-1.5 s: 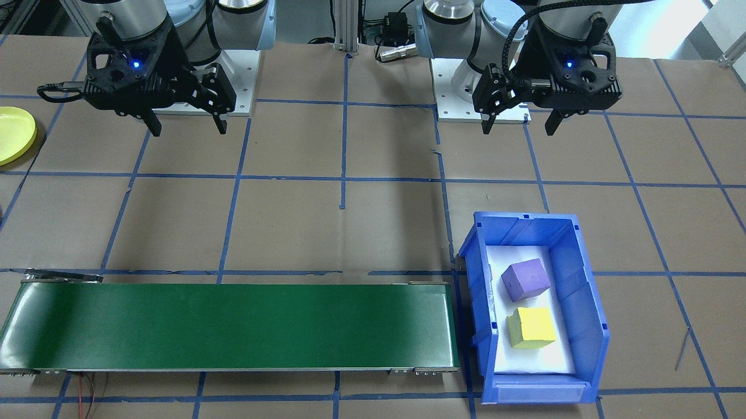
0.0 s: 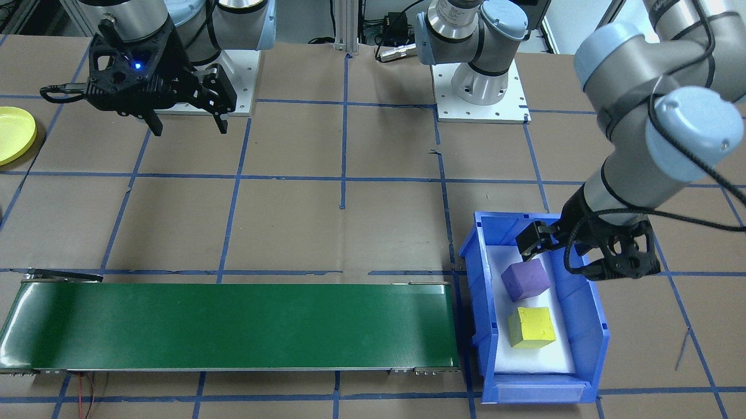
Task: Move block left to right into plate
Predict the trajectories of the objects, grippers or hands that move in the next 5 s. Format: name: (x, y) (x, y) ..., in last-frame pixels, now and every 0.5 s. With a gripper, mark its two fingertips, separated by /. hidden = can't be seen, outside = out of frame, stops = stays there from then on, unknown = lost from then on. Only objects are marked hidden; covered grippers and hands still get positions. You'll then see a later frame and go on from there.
purple block: (526, 279) (526, 279) (526, 279) (526, 279) (531, 280) (551, 266) (523, 278) (477, 299) (430, 321) (415, 320) (400, 319)
right gripper: (523, 256)/(578, 270) (518, 266)/(568, 279) (512, 276)/(558, 288) (506, 286)/(548, 298) (518, 283)/(558, 296) (539, 266)/(584, 280) (507, 277)/(554, 289) (457, 298)/(502, 308) (407, 319)/(450, 327) (432, 316)/(477, 325) (459, 312)/(507, 323)

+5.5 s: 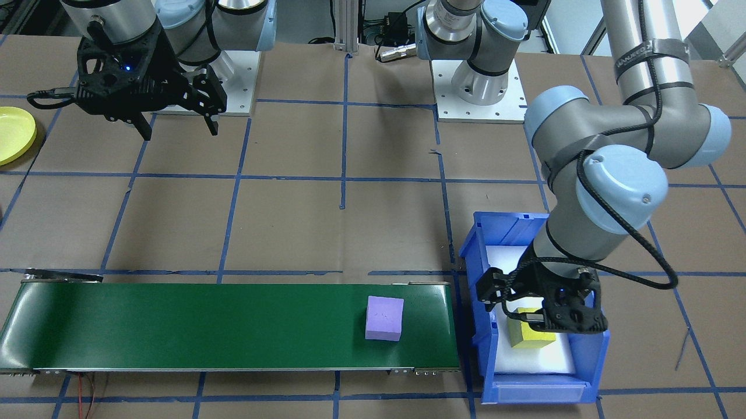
purple block: (385, 318) (367, 318) (348, 318) (329, 318) (311, 318) (293, 318) (273, 318) (254, 318) (234, 318) (215, 318) (195, 318)
yellow block: (532, 327) (532, 327) (533, 328) (534, 329) (538, 318) (545, 288) (503, 284) (447, 290) (427, 312) (422, 315) (405, 314)
left gripper: (148, 140)/(214, 135) (130, 130)/(202, 124) (83, 136)/(154, 130) (33, 144)/(101, 138) (2, 149)/(55, 152) (0, 149)/(19, 174) (10, 169)/(23, 191) (26, 197)/(46, 208) (65, 248)/(108, 233) (95, 274)/(127, 254) (93, 305)/(128, 293)
right gripper: (488, 307)/(539, 321) (509, 321)/(555, 336) (514, 324)/(557, 338) (516, 325)/(557, 338) (520, 314)/(562, 326) (527, 283)/(573, 295) (482, 279)/(529, 289) (423, 286)/(468, 294) (404, 311)/(447, 318) (398, 316)/(442, 322) (403, 288)/(448, 300)

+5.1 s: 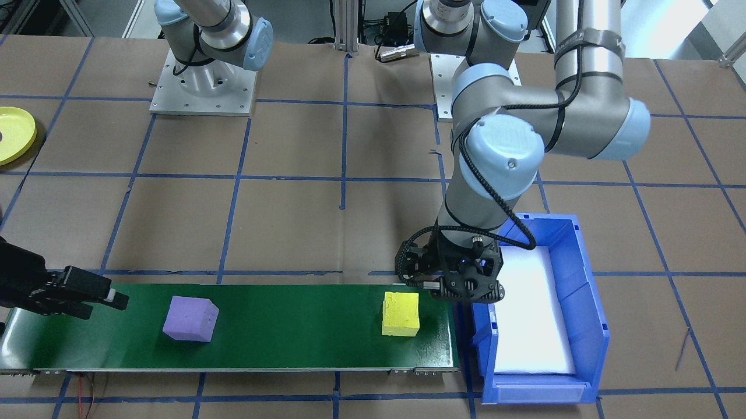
purple block: (190, 318) (171, 319) (155, 319) (140, 320) (126, 320) hidden hidden hidden hidden hidden hidden
yellow block: (401, 313) (382, 313) (364, 313) (346, 314) (328, 314) (309, 314) (290, 314) (272, 314) (255, 314) (236, 314) (217, 314)
left gripper: (91, 313)/(127, 303) (127, 309)/(164, 302) (125, 310)/(161, 304) (118, 312)/(154, 308) (112, 314)/(147, 311) outside outside outside outside outside outside
right gripper: (404, 280)/(450, 293) (473, 209)/(527, 212) (486, 183)/(543, 186) (491, 162)/(552, 166) (497, 144)/(560, 149) (499, 144)/(561, 148) stops

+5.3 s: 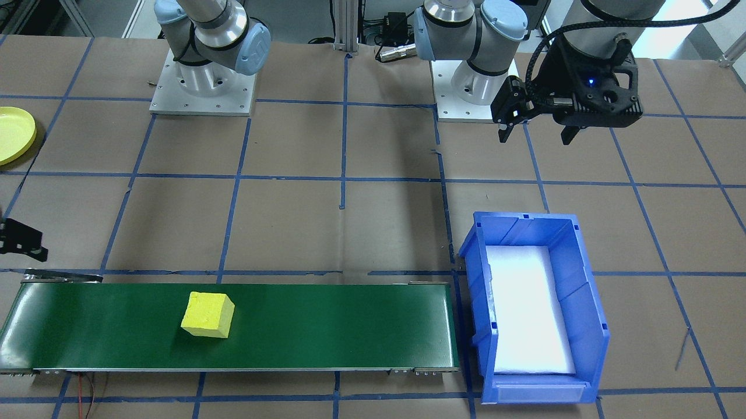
yellow block: (207, 314) (188, 315) (169, 315) (143, 315) (95, 313) (47, 311) hidden hidden hidden hidden hidden
left gripper: (29, 249)/(47, 256) (71, 266)/(95, 271) (112, 284)/(143, 286) (133, 297)/(168, 298) (80, 298)/(117, 300) (28, 299)/(67, 301) outside outside outside outside outside

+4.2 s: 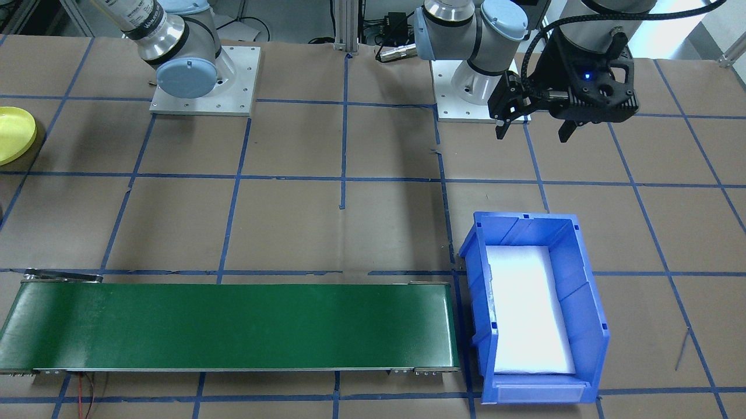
left gripper: outside outside outside outside outside outside (58, 152)/(131, 119) (88, 141)/(160, 121) (121, 128)/(193, 123) (133, 124)/(203, 125) (136, 124)/(203, 128)

